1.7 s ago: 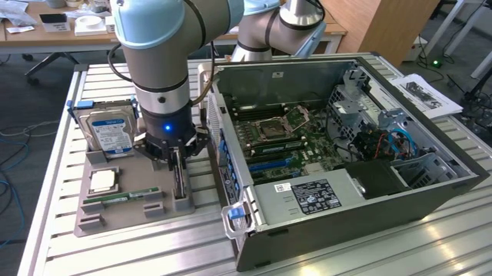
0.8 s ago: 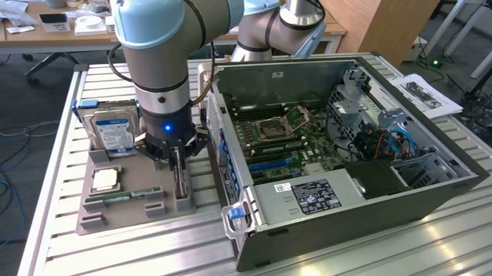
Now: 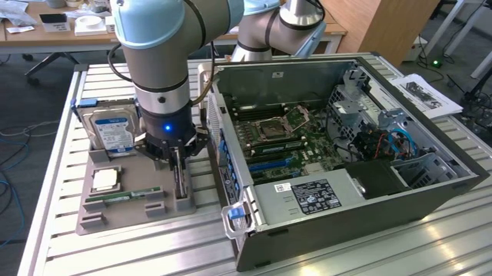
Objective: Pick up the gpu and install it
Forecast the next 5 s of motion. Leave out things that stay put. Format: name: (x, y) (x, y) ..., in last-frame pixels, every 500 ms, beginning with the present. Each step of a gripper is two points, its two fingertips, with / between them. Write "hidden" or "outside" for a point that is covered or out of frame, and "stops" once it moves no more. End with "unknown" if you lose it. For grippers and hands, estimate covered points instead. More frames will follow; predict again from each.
graphics card: (179, 170) (179, 170) (179, 169) (178, 166) (177, 160) (175, 152) (174, 144) (172, 134) (171, 124) (169, 113) (168, 106)
gripper: (182, 167)/(174, 168) (182, 167)/(174, 168) (183, 167)/(174, 168) (182, 163)/(173, 164) (181, 157)/(172, 158) (180, 149)/(171, 150) (179, 141)/(169, 142) (178, 132)/(168, 133) (177, 123)/(166, 124) (176, 113)/(165, 114) (175, 103)/(163, 104)

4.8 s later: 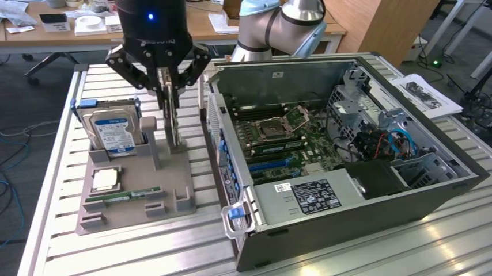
graphics card: (168, 107) (168, 104) (168, 100) (168, 100) (168, 100) (172, 99) (177, 98) (187, 97) (198, 95) (209, 94) (220, 93)
gripper: (175, 107)/(164, 108) (175, 100)/(163, 101) (174, 98)/(163, 99) (174, 98)/(163, 99) (175, 98)/(163, 99) (178, 97)/(166, 98) (184, 97)/(172, 97) (191, 96)/(180, 96) (202, 95)/(191, 95) (212, 94)/(201, 94) (222, 92)/(211, 93)

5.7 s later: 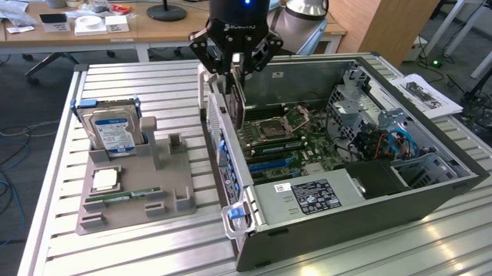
graphics card: (235, 91) (245, 91) (255, 90) (262, 89) (270, 89) (278, 88) (286, 87) (293, 87) (301, 86) (308, 85) (315, 84)
gripper: (237, 91)/(227, 91) (247, 90)/(237, 90) (256, 89)/(246, 89) (264, 88)/(254, 89) (271, 87)/(261, 88) (278, 87)/(268, 87) (284, 86)/(274, 86) (292, 85)/(283, 86) (301, 84)/(292, 85) (310, 83)/(301, 84) (319, 82)/(310, 83)

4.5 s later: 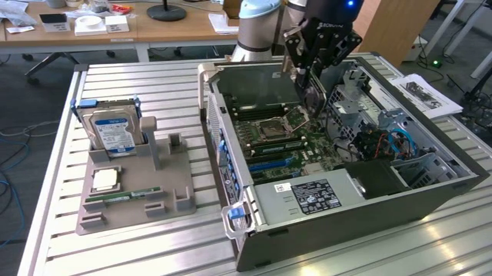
graphics card: (308, 85) (315, 84) (321, 84) (328, 83) (334, 82) (338, 82) (340, 81) stops
gripper: (310, 83)/(301, 84) (319, 82)/(310, 83) (326, 81)/(317, 82) (332, 81)/(324, 81) (338, 80)/(330, 81) (344, 80)/(336, 80) (345, 80)/(336, 80) (346, 80)/(338, 80) stops

